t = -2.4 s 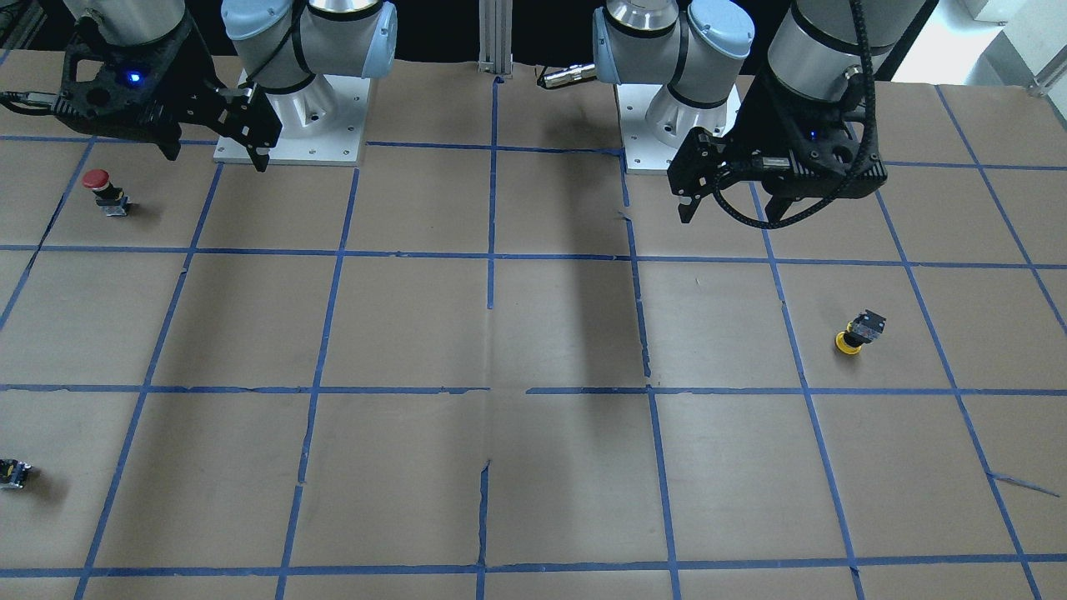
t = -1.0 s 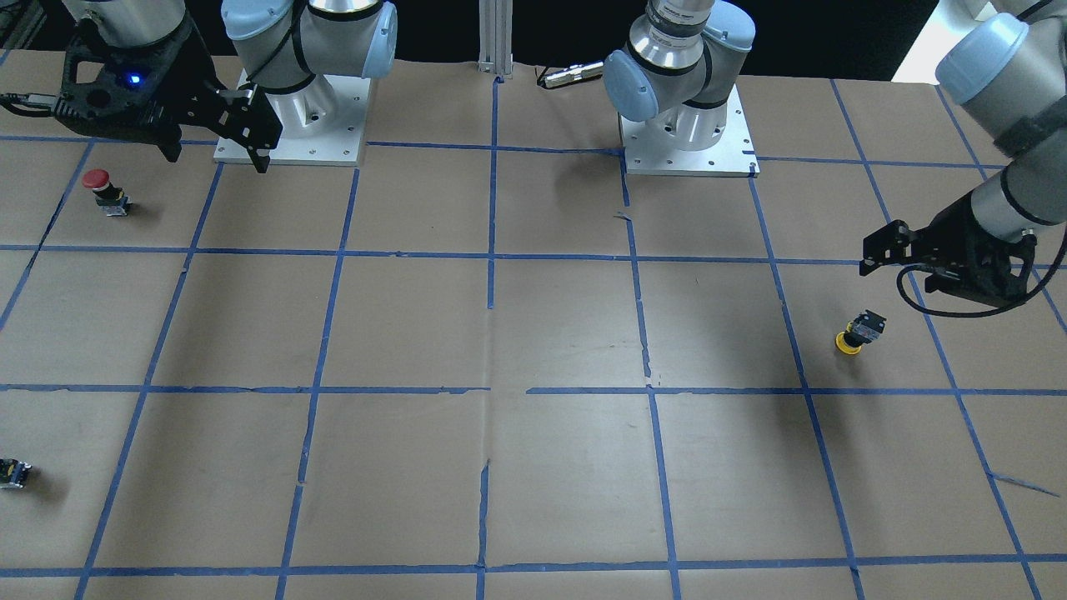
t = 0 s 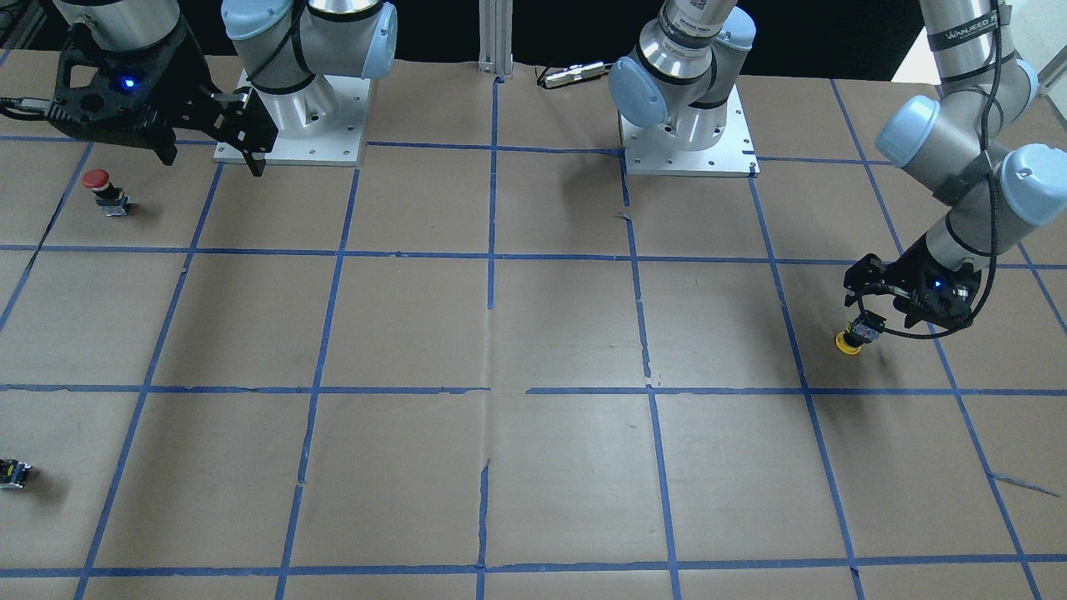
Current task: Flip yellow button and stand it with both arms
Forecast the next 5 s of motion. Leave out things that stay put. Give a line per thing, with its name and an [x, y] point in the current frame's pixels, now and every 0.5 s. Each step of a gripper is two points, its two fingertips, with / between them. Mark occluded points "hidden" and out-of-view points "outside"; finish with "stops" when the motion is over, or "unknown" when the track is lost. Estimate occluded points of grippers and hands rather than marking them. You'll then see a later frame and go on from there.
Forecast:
yellow push button: [860, 332] [860, 332] [860, 332] [824, 320] [777, 305] [729, 290] [658, 248] [576, 193] [493, 137] [447, 101] [429, 83]
robot's left gripper: [904, 322]/[849, 303] [898, 324]/[846, 310] [883, 325]/[852, 316] [885, 326]/[860, 319] [879, 311]/[853, 301] [794, 286]/[773, 270] [624, 233]/[609, 209] [549, 167]/[545, 133] [491, 124]/[489, 87] [457, 98]/[454, 61] [445, 84]/[442, 47]
robot's right gripper: [255, 168]/[175, 158] [259, 181]/[180, 171] [261, 187]/[183, 177] [273, 189]/[199, 179] [270, 193]/[197, 179] [261, 194]/[193, 175] [303, 194]/[268, 164] [328, 180]/[323, 138] [311, 161]/[330, 109] [329, 126]/[354, 73] [350, 122]/[367, 67]

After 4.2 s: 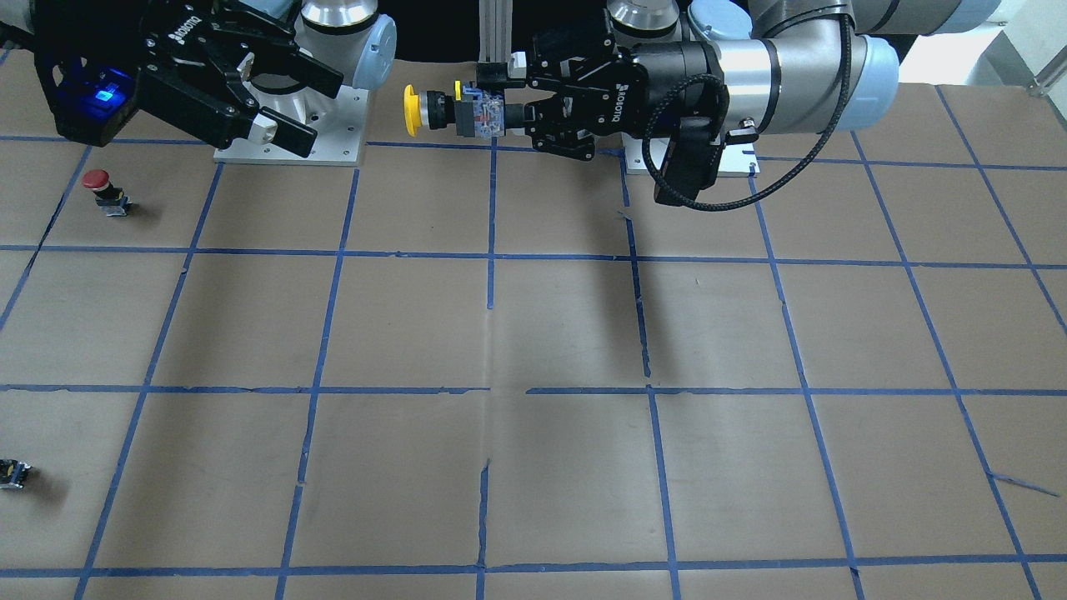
yellow push button: [457, 112] [439, 93] [422, 75] [419, 69] [416, 63] [415, 61] [416, 62] [417, 63] [381, 89] [331, 117] [250, 148]
robot's left gripper: [475, 115]/[472, 79] [449, 89]/[447, 51] [443, 83]/[441, 45] [442, 79]/[440, 40] [441, 76]/[440, 37] [441, 77]/[440, 38] [440, 78]/[439, 40] [442, 83]/[440, 39] [449, 91]/[446, 25] [535, 183]/[511, 134] [674, 266]/[620, 244]
robot's right gripper: [311, 143]/[336, 89] [341, 132]/[362, 77] [356, 103]/[371, 51] [364, 90]/[379, 40] [376, 92]/[388, 50] [385, 83]/[392, 59] [384, 83]/[391, 60] [384, 82]/[391, 59] [378, 88]/[386, 65] [295, 135]/[307, 115] [243, 173]/[237, 162]

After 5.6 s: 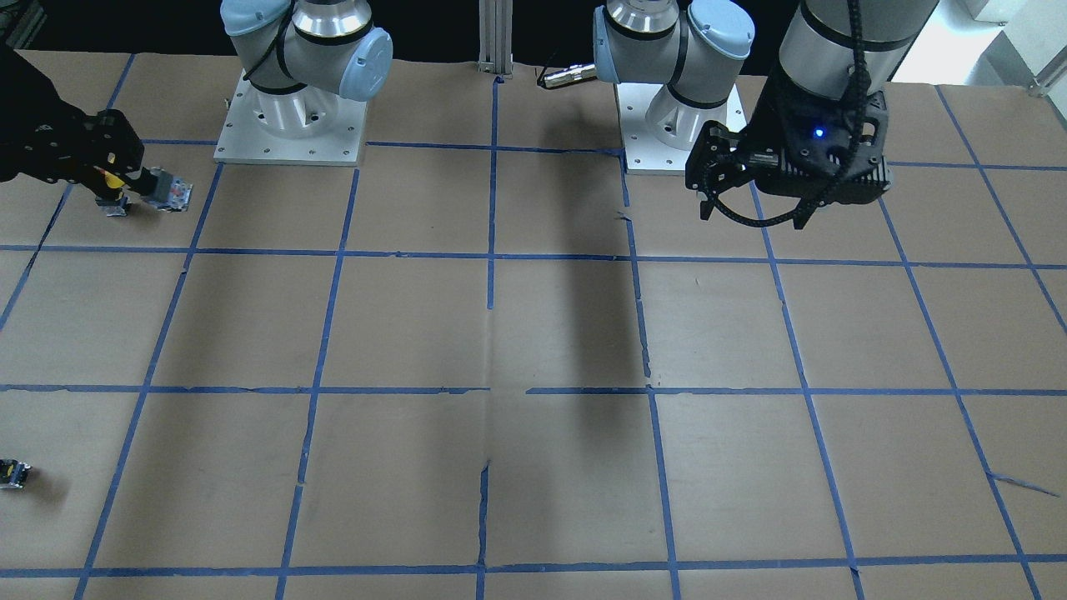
yellow push button: [148, 187] [75, 234] [40, 276] [35, 309] [45, 314] [55, 319] [62, 322] stops
robot's left gripper: [792, 226]/[710, 218] [788, 230]/[707, 223] [785, 240]/[706, 231] [789, 242]/[708, 233] [810, 235]/[726, 232] [796, 227]/[715, 225] [780, 226]/[699, 221] [779, 226]/[698, 221] [790, 219]/[708, 215] stops
robot's right gripper: [150, 186]/[121, 190] [72, 224]/[39, 237] [51, 263]/[23, 281] [40, 299]/[20, 320] [48, 308]/[32, 329] [59, 305]/[46, 326] [69, 303]/[57, 324] [70, 302]/[57, 325] [71, 290]/[47, 330] [61, 255]/[8, 295] [52, 188]/outside

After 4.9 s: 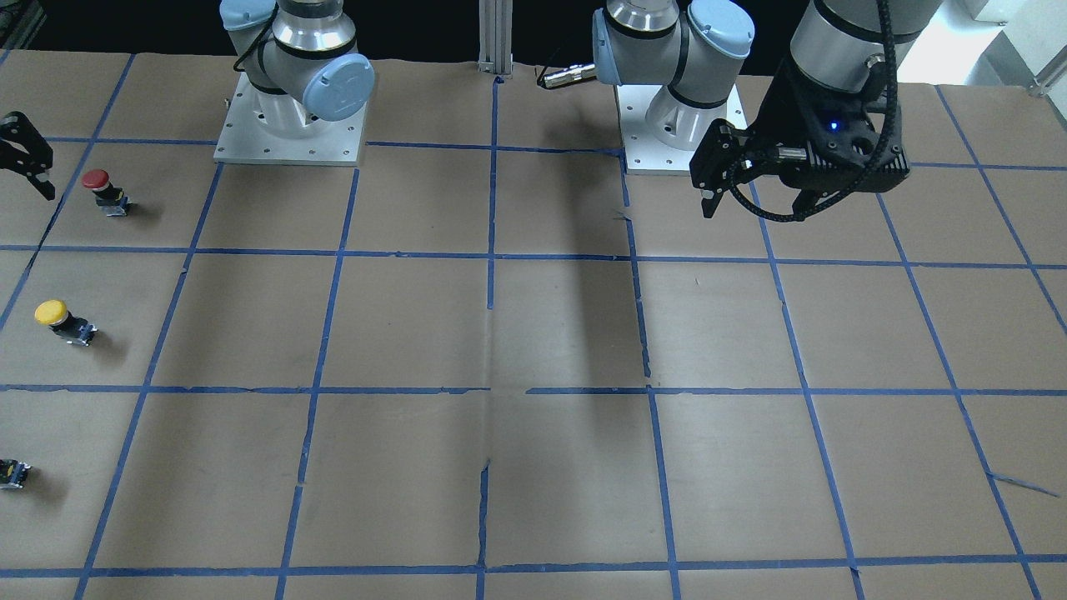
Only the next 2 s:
robot's right gripper: [52, 194]/outside [106, 165]/[37, 156] [234, 141]/[160, 129] [299, 137]/[225, 132] [294, 139]/[219, 133]

